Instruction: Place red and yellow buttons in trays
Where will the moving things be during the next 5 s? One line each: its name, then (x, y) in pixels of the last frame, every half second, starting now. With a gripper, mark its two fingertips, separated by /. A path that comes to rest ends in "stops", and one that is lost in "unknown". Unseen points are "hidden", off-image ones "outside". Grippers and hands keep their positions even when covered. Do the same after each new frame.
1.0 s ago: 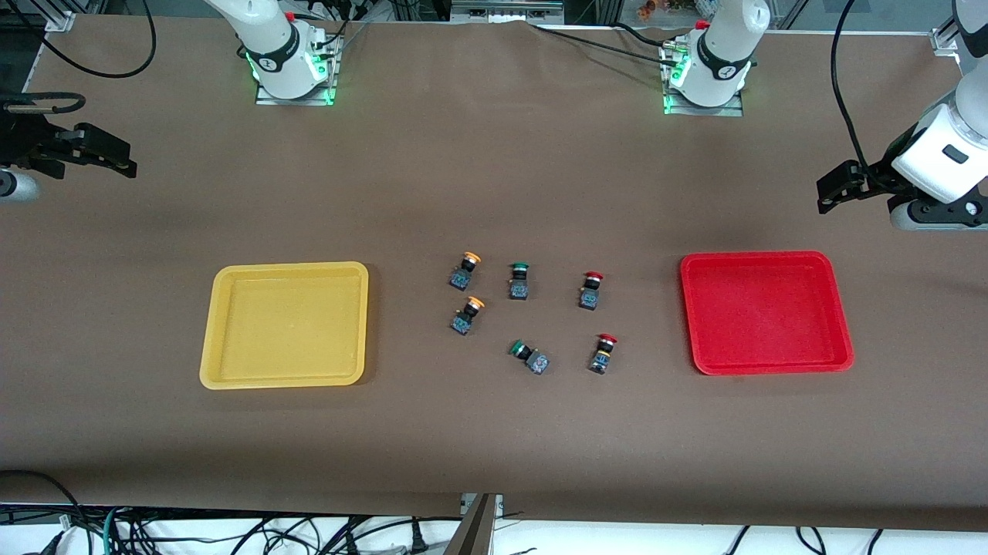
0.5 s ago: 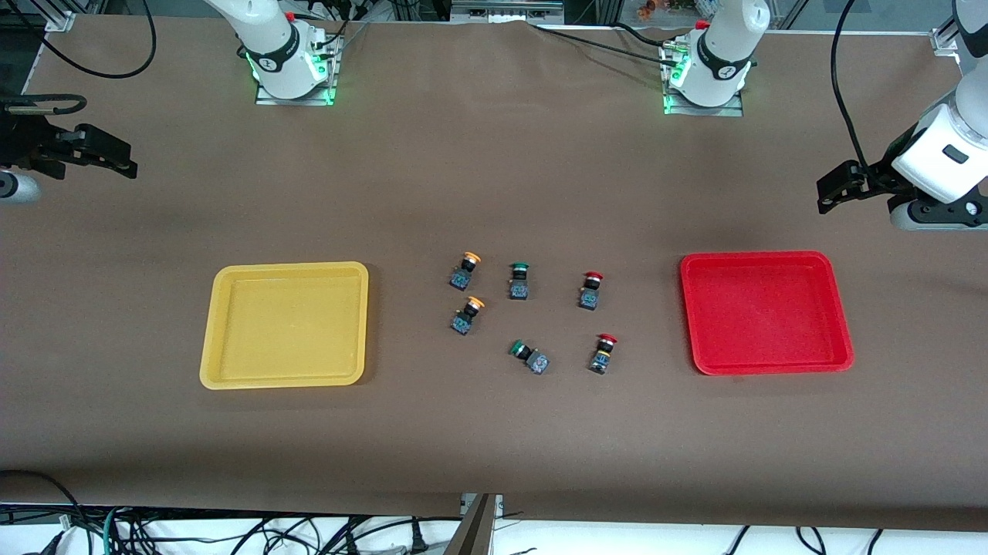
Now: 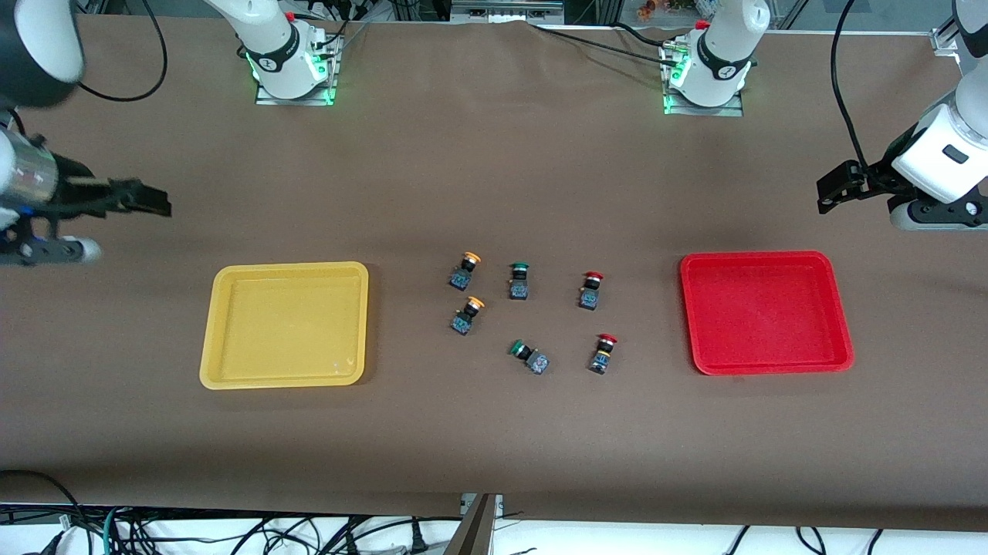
yellow push button: (465, 270) (465, 270) (465, 270) (465, 270) (465, 270) (400, 282) (318, 298) (275, 304) stops
robot's left gripper: (821, 207)/(885, 207) (768, 209)/(826, 213) (633, 272)/(679, 277) (574, 293)/(616, 296) (572, 299)/(608, 303) (579, 299)/(596, 302) (679, 294)/(698, 301) (708, 287)/(732, 300) (655, 307)/(698, 330) (584, 353)/(623, 371) (581, 356)/(603, 367)
robot's right gripper: (107, 212)/(167, 212) (245, 280)/(292, 287) (378, 274)/(419, 289) (434, 264)/(471, 280) (441, 267)/(474, 281) (446, 276)/(462, 283) (315, 308)/(334, 311) (260, 308)/(278, 310) (267, 315)/(306, 321) (388, 311)/(425, 329) (428, 312)/(462, 330)

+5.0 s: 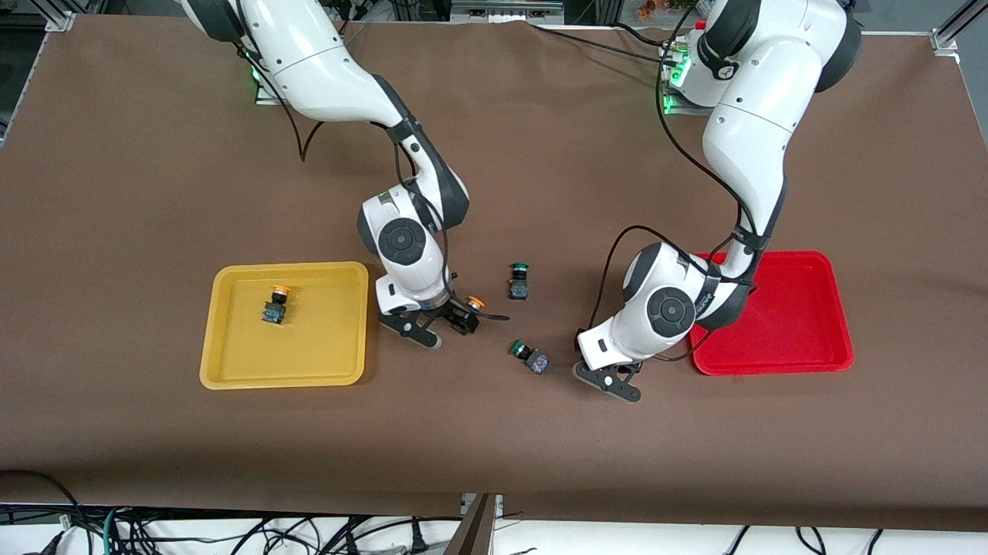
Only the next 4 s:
yellow push button: (466, 315) (466, 315) (446, 319) (330, 318) (326, 303) stops
robot's left gripper: (582, 355)/(602, 365) (624, 328)/(638, 335) (740, 311)/(753, 322) (735, 305)/(761, 330) (763, 301)/(807, 333) (866, 263)/(939, 288) (837, 249)/(899, 259) (811, 200)/(872, 204) (818, 201)/(879, 205)
robot's right gripper: (429, 312)/(464, 329) (443, 308)/(473, 322) (439, 316)/(455, 323) (323, 320)/(341, 323) (313, 302)/(335, 305) (223, 295)/(272, 297) (137, 214)/(196, 216) (80, 161)/(142, 162) (79, 151)/(139, 153)

